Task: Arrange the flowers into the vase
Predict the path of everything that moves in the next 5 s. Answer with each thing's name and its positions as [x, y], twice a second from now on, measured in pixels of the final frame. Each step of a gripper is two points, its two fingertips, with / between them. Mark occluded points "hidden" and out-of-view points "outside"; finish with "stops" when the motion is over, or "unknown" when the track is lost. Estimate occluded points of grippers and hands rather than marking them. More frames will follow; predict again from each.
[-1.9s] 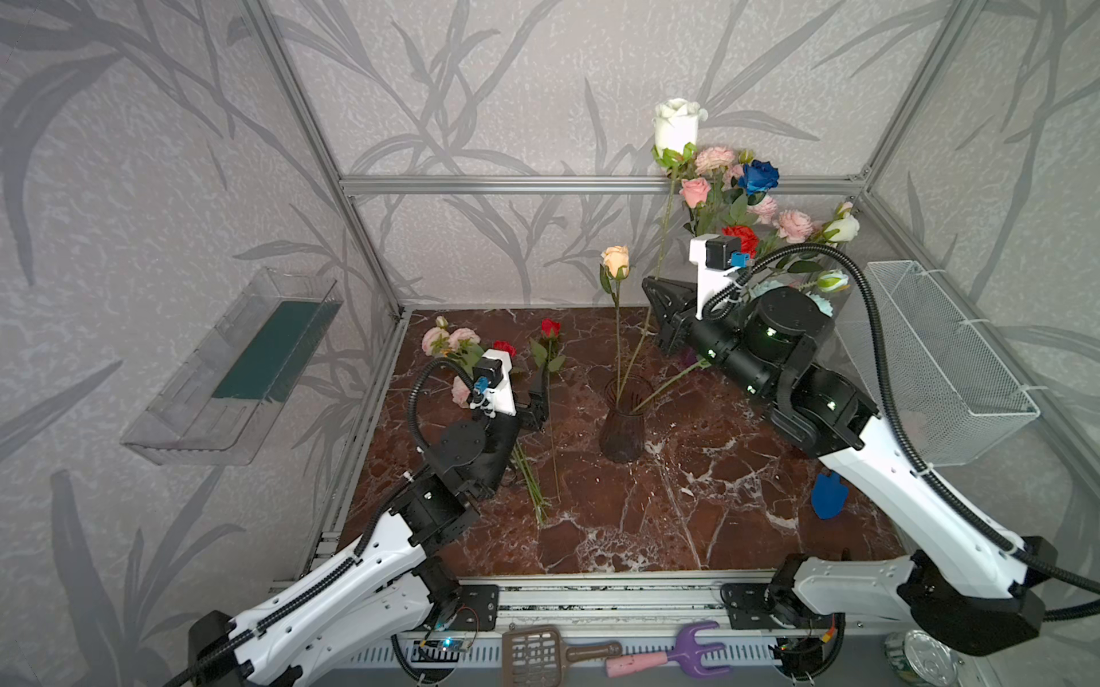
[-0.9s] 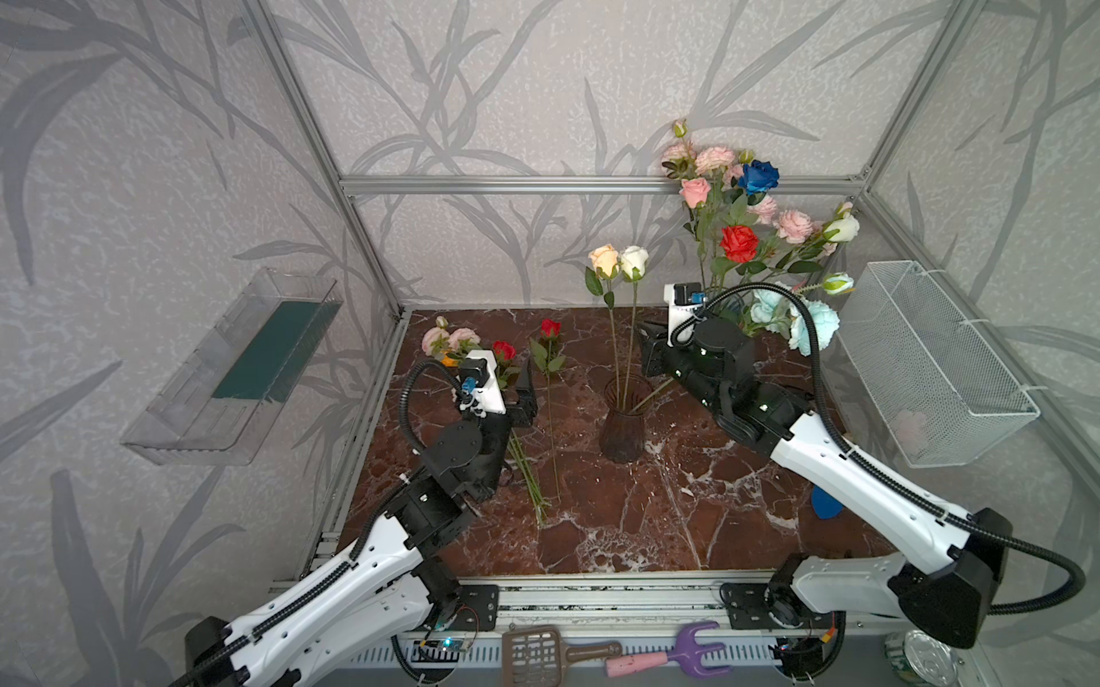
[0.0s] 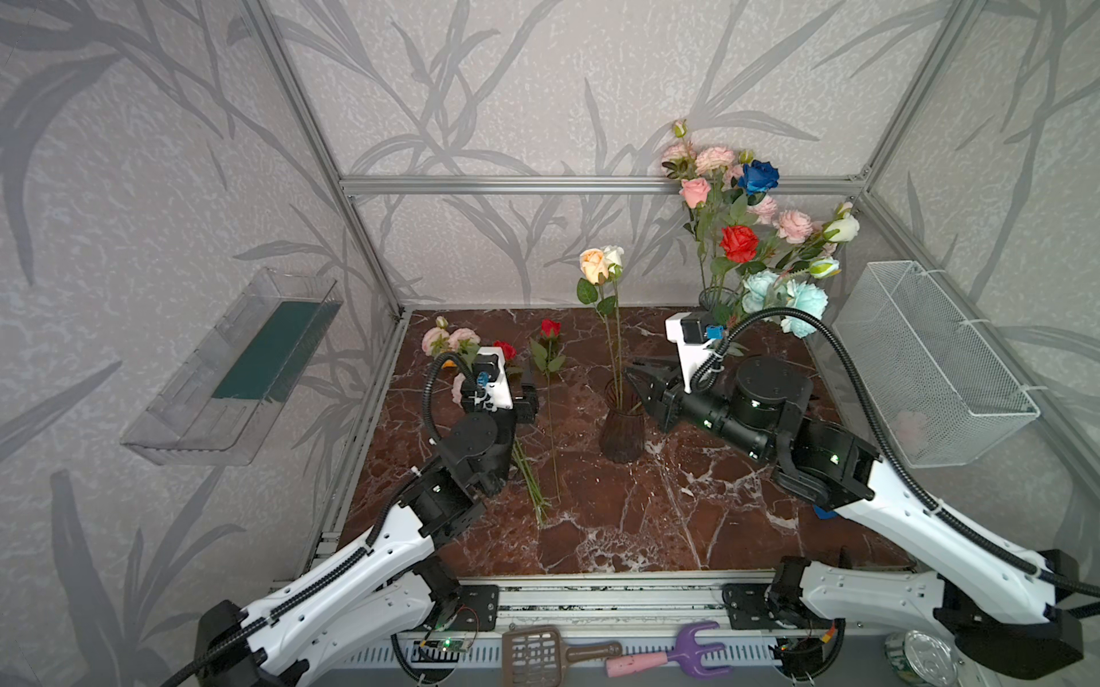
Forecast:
red rose: [550, 392] [550, 392] [550, 392] [550, 392] [550, 392] [549, 392] [546, 392] [541, 383] [529, 343] [533, 322] [542, 322]
robot's left gripper: [489, 358]/[526, 359] [482, 358]/[520, 357] [477, 382]/[514, 379] [508, 413]/[537, 410] [540, 376]/[563, 374] [547, 385]/[556, 385] [548, 386]/[549, 386] [541, 374]/[541, 374] [532, 361]/[532, 361] [544, 344]/[544, 344] [553, 357]/[553, 357]
robot's right gripper: [623, 370]/[633, 363] [679, 406]/[689, 400] [706, 438]/[717, 435] [732, 464]/[745, 461] [742, 469]/[757, 468] [746, 465]/[761, 464] [748, 466]/[761, 467] [733, 467]/[745, 467] [694, 445]/[705, 441] [601, 416]/[617, 402] [557, 398]/[571, 383]

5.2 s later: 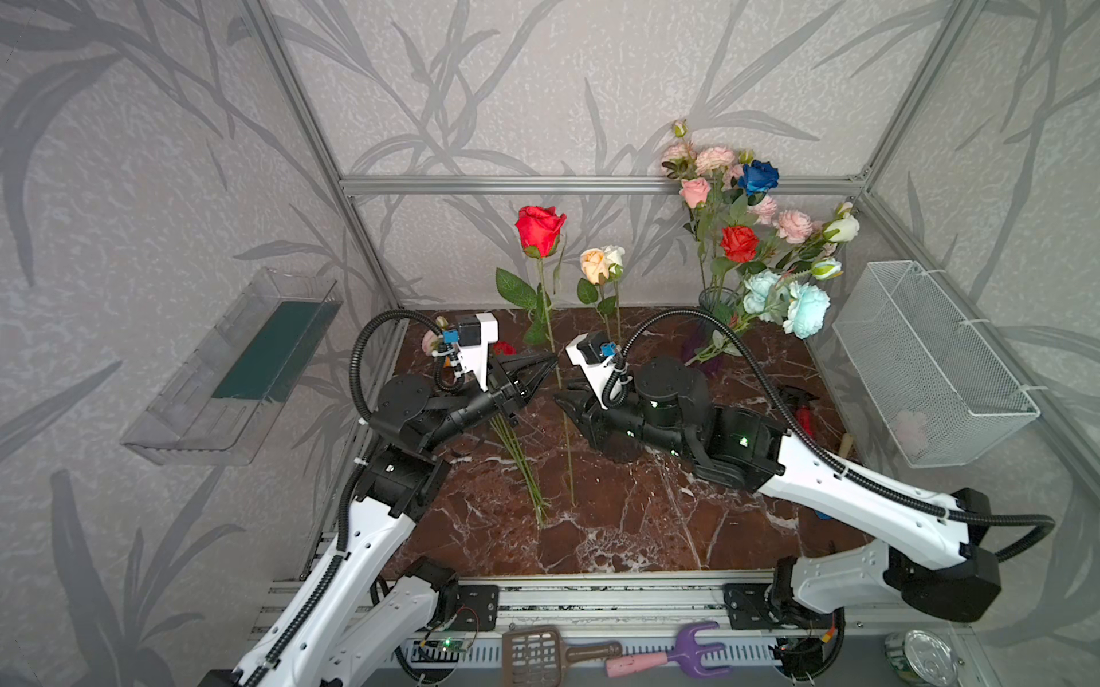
red rose: [543, 323] [540, 321] [609, 277] [679, 232] [664, 267] [648, 302] [636, 330] stops
robot's left gripper: [554, 357]/[554, 357] [548, 352]/[556, 363] [467, 342]/[493, 343] [441, 345]/[466, 336] [444, 345]/[466, 334] [448, 345]/[468, 334] [449, 347]/[468, 334] [460, 364]/[473, 350] [484, 395]/[493, 387] [484, 424]/[494, 416] [493, 417]/[494, 415]
robot's right gripper: [552, 393]/[563, 383] [554, 379]/[554, 378] [588, 335]/[589, 335] [658, 284]/[658, 283] [640, 340]/[641, 340] [631, 351]/[643, 349] [627, 361]/[642, 357] [644, 416]/[658, 409] [669, 449]/[681, 444] [657, 457]/[667, 452] [664, 462]/[674, 459]

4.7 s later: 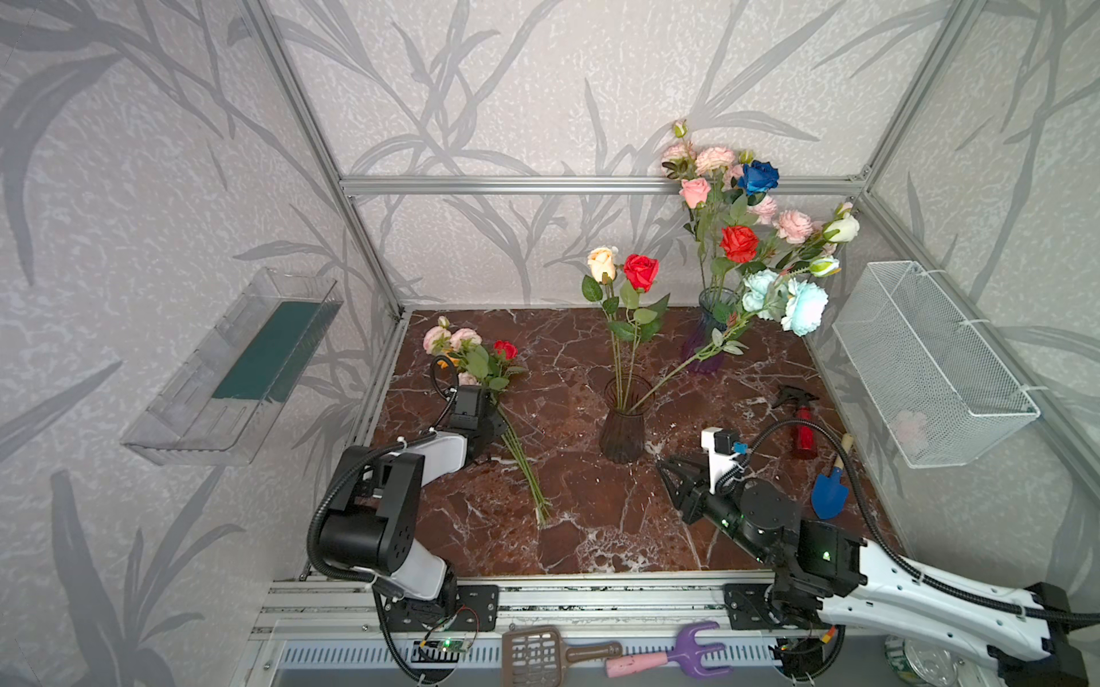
red rose: [511, 416] [511, 416] [520, 405] [524, 411] [526, 421] [526, 421] [526, 417] [528, 392] [516, 339] [518, 286] [549, 285]
pink peony stem with bud: [478, 398] [478, 400] [505, 369] [507, 391] [502, 428] stops
pale pink flower stem: [488, 429] [490, 429] [494, 408] [503, 433] [512, 471] stops
robot's left gripper: [488, 427]/[498, 419] [491, 410]/[491, 410] [494, 372]/[494, 372] [494, 432]/[498, 430] [495, 419]/[508, 413] [529, 435]/[543, 431] [511, 447]/[526, 444] [519, 443]/[519, 443] [523, 380]/[523, 380] [519, 333]/[519, 333] [553, 352]/[553, 352]
robot's right gripper: [659, 463]/[669, 458] [665, 463]/[674, 459] [661, 464]/[671, 460] [663, 459]/[672, 455] [670, 457]/[678, 452] [664, 458]/[674, 453] [667, 460]/[677, 455] [669, 460]/[679, 455] [666, 457]/[677, 452] [668, 437]/[680, 432] [662, 416]/[678, 407]

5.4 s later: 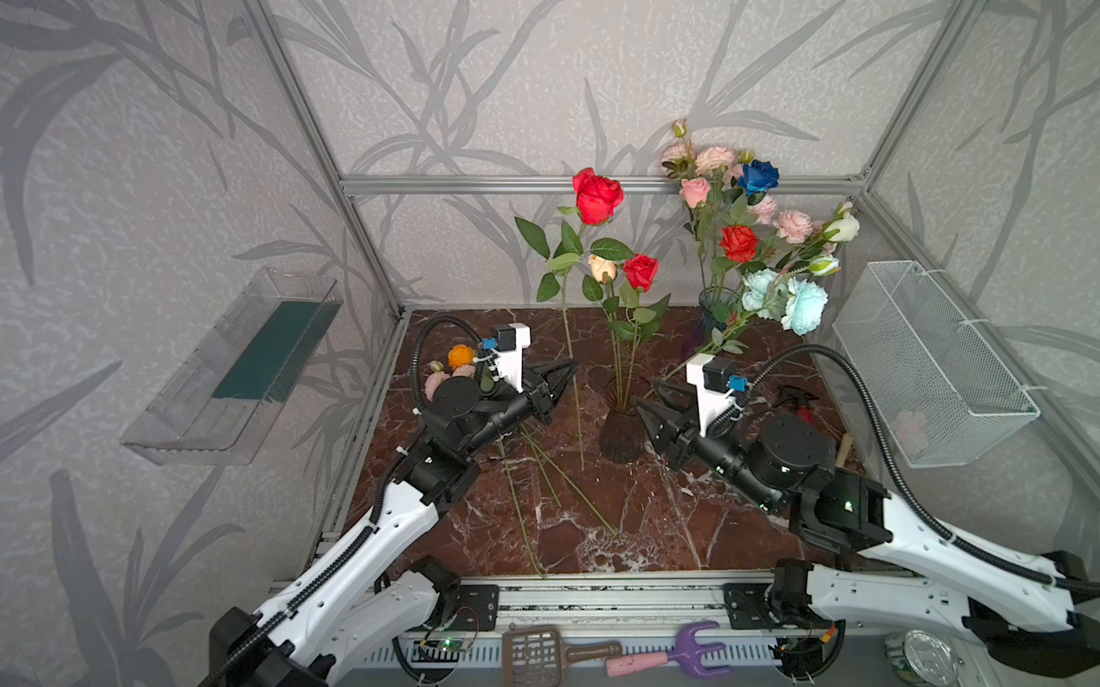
red rose: [571, 289] [589, 299] [607, 309] [605, 311] [600, 317] [592, 329] [584, 340] [576, 356] [567, 361] stops
robot's left gripper: [577, 363]/[577, 363] [596, 379]/[596, 379] [597, 382]/[597, 382] [598, 383]/[598, 383] [584, 372]/[599, 386] [551, 362]/[571, 372] [548, 361]/[569, 370] [545, 362]/[566, 369] [516, 362]/[540, 360] [493, 381]/[513, 372] [483, 462]/[502, 454]
robot's right gripper: [631, 398]/[650, 383] [575, 361]/[597, 343] [593, 340]/[606, 333] [587, 343]/[588, 343] [603, 336]/[603, 336] [676, 278]/[677, 278] [644, 309]/[647, 308] [636, 336]/[657, 329] [651, 374]/[670, 364] [672, 413]/[688, 405] [694, 430]/[708, 422]

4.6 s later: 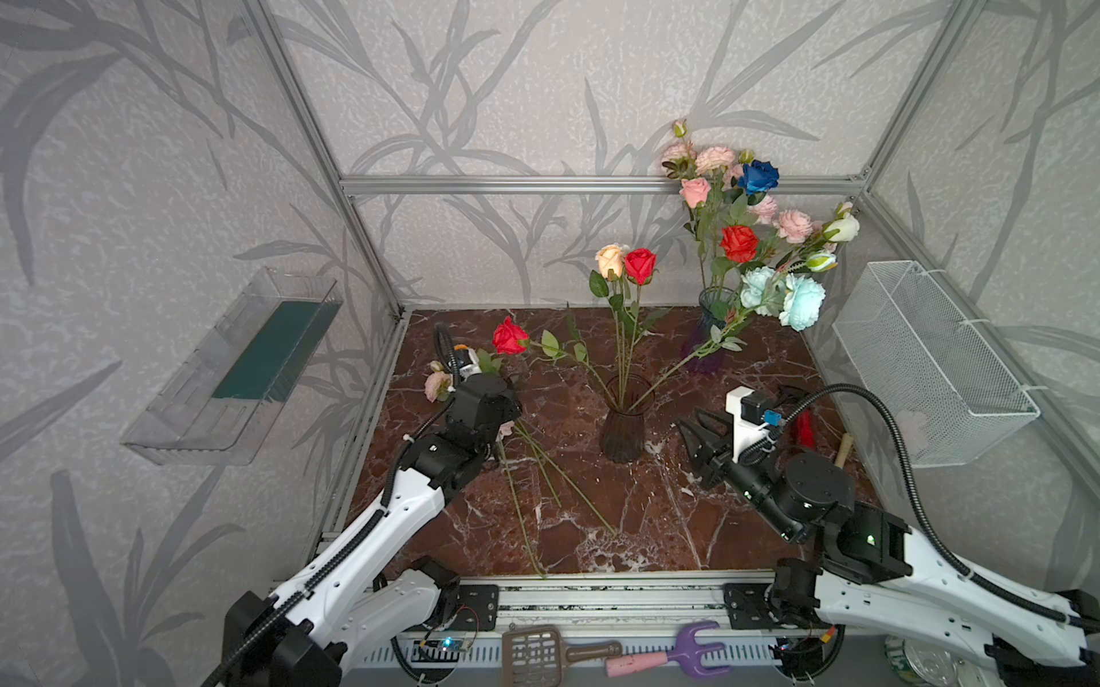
pink peony stem with bud: [502, 428] [502, 428] [502, 428] [502, 428] [503, 425] [517, 378] [517, 417] [516, 443] [517, 443] [519, 394] [479, 385]
pale pink flower stem: [511, 471] [513, 471] [514, 471] [516, 471] [509, 468] [503, 420] [501, 457] [500, 481] stops
robot's left gripper: [489, 392]/[509, 383] [487, 469]/[505, 462] [502, 472]/[512, 469] [501, 459]/[515, 454] [513, 475]/[513, 475] [508, 408]/[508, 408] [495, 461]/[503, 458] [514, 462]/[522, 460] [519, 487]/[529, 486] [534, 442]/[535, 442] [495, 420]/[495, 420]
robot's right gripper: [679, 418]/[694, 410] [693, 430]/[707, 423] [694, 432]/[708, 425] [687, 435]/[702, 428] [692, 436]/[706, 429] stops

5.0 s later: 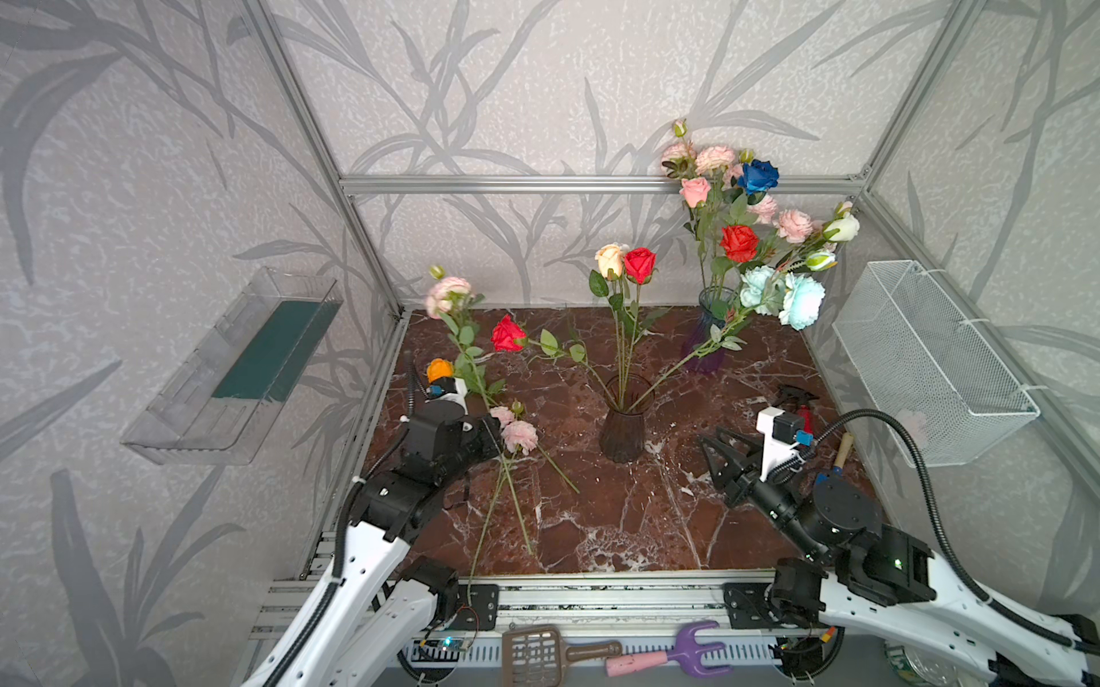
pink peony stem with bud: [479, 385] [409, 220] [505, 243] [602, 266] [586, 261] [632, 228] [679, 195] [686, 212] [652, 273] [647, 284] [647, 284]
robot's left gripper: [495, 420]/[495, 420] [486, 352]/[486, 352] [589, 395]/[589, 396] [584, 404]/[584, 404] [581, 407]/[581, 407] [544, 386]/[569, 414] [485, 369]/[520, 380] [492, 370]/[527, 379] [496, 370]/[530, 380] [497, 370]/[532, 379] [474, 415]/[507, 408]
robot's right gripper: [699, 437]/[713, 430] [690, 426]/[708, 413] [627, 405]/[643, 381] [577, 389]/[591, 371] [569, 357]/[570, 356] [595, 346]/[597, 345] [683, 267]/[684, 266] [654, 302]/[655, 301] [642, 338]/[651, 336] [650, 341]/[659, 339] [665, 369]/[677, 363]

